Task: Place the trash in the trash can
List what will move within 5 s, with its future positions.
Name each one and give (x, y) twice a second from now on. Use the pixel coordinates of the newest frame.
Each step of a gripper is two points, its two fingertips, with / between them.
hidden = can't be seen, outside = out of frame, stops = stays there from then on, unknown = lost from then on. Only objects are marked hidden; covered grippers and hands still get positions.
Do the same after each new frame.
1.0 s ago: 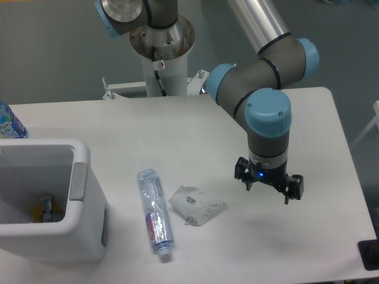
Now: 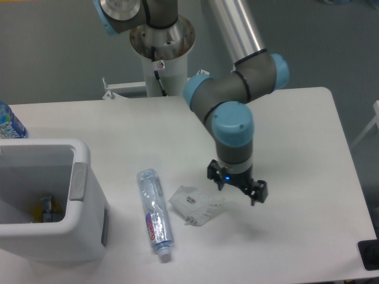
white plastic wrapper: (197, 205) (194, 207) (186, 211) (181, 216) (160, 214) (98, 188) (44, 169) (36, 195) (40, 211) stops
gripper: (253, 201)/(223, 187) (229, 206)/(204, 187) (205, 206)/(205, 206) (210, 210)/(210, 210) (194, 218)/(194, 218) (134, 190)/(134, 190) (67, 166)/(66, 165) (78, 179)/(45, 145) (107, 196)/(69, 164) (178, 235)/(135, 219) (196, 250)/(157, 244)

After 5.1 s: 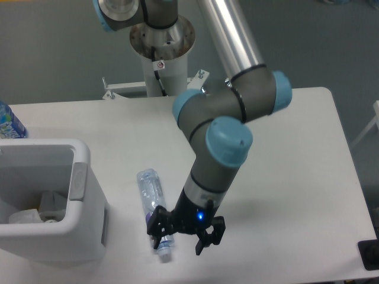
clear plastic bottle: (155, 213) (155, 213) (155, 213) (154, 213) (153, 214) (154, 222) (155, 240) (135, 243) (74, 212) (21, 187) (42, 208)
gripper: (198, 251)/(159, 246) (195, 246)/(160, 244) (185, 244)/(151, 245) (178, 237)/(145, 239) (175, 235)/(145, 236) (159, 237)/(158, 237) (156, 272)/(155, 272) (139, 268)/(138, 268) (65, 211)/(62, 210) outside (22, 207)/outside

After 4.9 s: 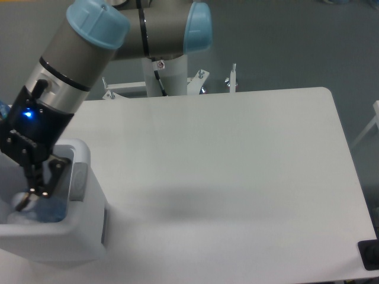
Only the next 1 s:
clear plastic bottle: (40, 207) (60, 216) (60, 216)
gripper: (16, 206)/outside (149, 208)/(98, 193) (271, 197)/(227, 186)

